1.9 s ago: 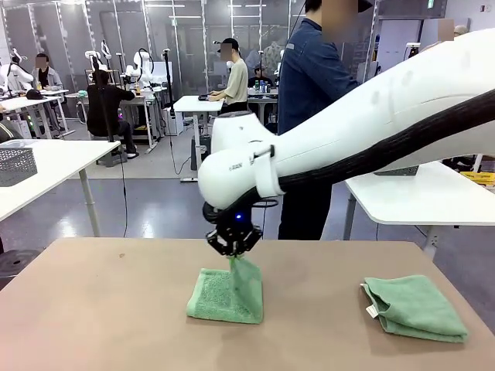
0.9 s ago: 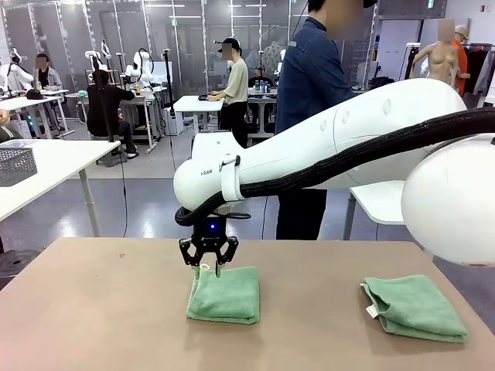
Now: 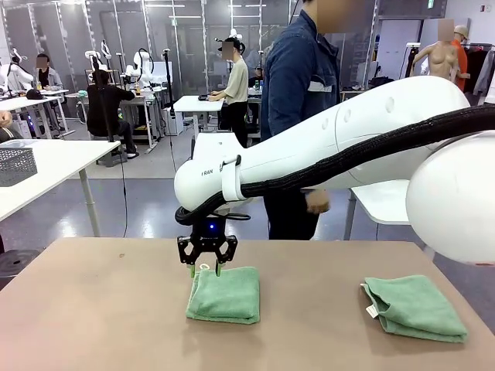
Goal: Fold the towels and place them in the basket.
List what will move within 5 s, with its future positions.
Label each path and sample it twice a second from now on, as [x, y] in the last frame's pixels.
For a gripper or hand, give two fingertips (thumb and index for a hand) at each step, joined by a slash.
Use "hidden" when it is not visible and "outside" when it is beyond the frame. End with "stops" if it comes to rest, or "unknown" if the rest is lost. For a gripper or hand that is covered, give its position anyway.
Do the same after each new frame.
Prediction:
green towel with loop: [224, 295] [224, 295] [224, 295] [224, 295] [224, 295] [224, 295] [224, 295] [224, 295] [223, 295] [219, 295] [214, 295]
hand on the left: [328, 208]/[322, 213] [332, 209]/[326, 215] [291, 207]/[285, 213] [320, 201]/[315, 206] outside outside [202, 204]/[199, 212] [197, 205]/[194, 212] [206, 205]/[204, 213] [232, 209]/[230, 216] [225, 207]/[223, 214]
hand on the right: outside outside outside outside outside outside [270, 189]/[274, 195] outside outside [319, 206]/[322, 213] [320, 210]/[323, 217]
robot's right gripper: [216, 274]/[193, 275] [216, 274]/[193, 275] [216, 274]/[193, 275] [224, 266]/[200, 264] [254, 275]/[233, 264] [263, 290]/[238, 270] [270, 300]/[245, 277] [261, 300]/[238, 278] [243, 294]/[238, 289] [241, 296]/[236, 291] [235, 292]/[233, 290]

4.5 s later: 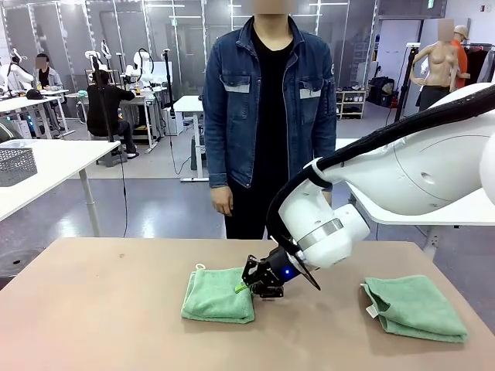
green towel with loop: [219, 295] [214, 295] [216, 295] [242, 293] [337, 264] [365, 266] [392, 269] [403, 286] [406, 291] [410, 300] [410, 300]
hand on the right: [319, 206]/[322, 213] [320, 210]/[323, 217] [318, 212]/[321, 218] outside [307, 211]/[309, 218] [307, 211]/[310, 218] [308, 212]/[310, 218] [309, 213]/[311, 219] [311, 213]/[312, 220] [313, 213]/[315, 220] [317, 213]/[319, 220]
robot's right gripper: [241, 296]/[236, 291] [235, 292]/[233, 290] [236, 292]/[235, 290] [255, 279]/[253, 278] [331, 242]/[329, 242] [372, 236]/[370, 235] [392, 247]/[391, 246] [414, 269]/[410, 268] [436, 276]/[405, 271] [446, 272]/[408, 268] [449, 270]/[409, 266]

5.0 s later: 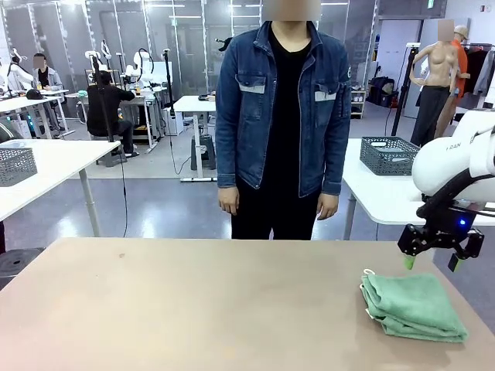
green towel with loop: [410, 300] [410, 300] [410, 300] [410, 300] [410, 300] [407, 291] [404, 280] [398, 233] [392, 148] [394, 141] [390, 150]
green towel with white tag: [415, 308] [415, 308] [415, 308] [415, 308] [415, 308] [410, 301] [404, 293] [396, 247] [391, 159] [394, 149] [391, 158]
hand on the left: [237, 208]/[235, 216] [243, 208]/[241, 216] [244, 212]/[241, 220] [231, 224]/[228, 232] [219, 236]/[215, 244] [215, 238]/[211, 246] [214, 237]/[210, 244] [240, 238]/[235, 245] [306, 235]/[300, 242] [335, 218]/[325, 224] [330, 218]/[319, 223]
hand on the right: [317, 213]/[319, 220] [325, 214]/[326, 221] [329, 217]/[331, 224] [362, 227]/[368, 236] [394, 238]/[404, 249] [401, 244]/[414, 253] [401, 249]/[417, 255] [389, 216]/[408, 218] [367, 140]/[388, 140] [374, 137]/[387, 136] [380, 141]/[388, 140]
robot's right gripper: [449, 270]/[409, 266] [449, 271]/[409, 267] [449, 271]/[410, 267] [474, 232]/[431, 227] outside/[493, 175] outside outside stops

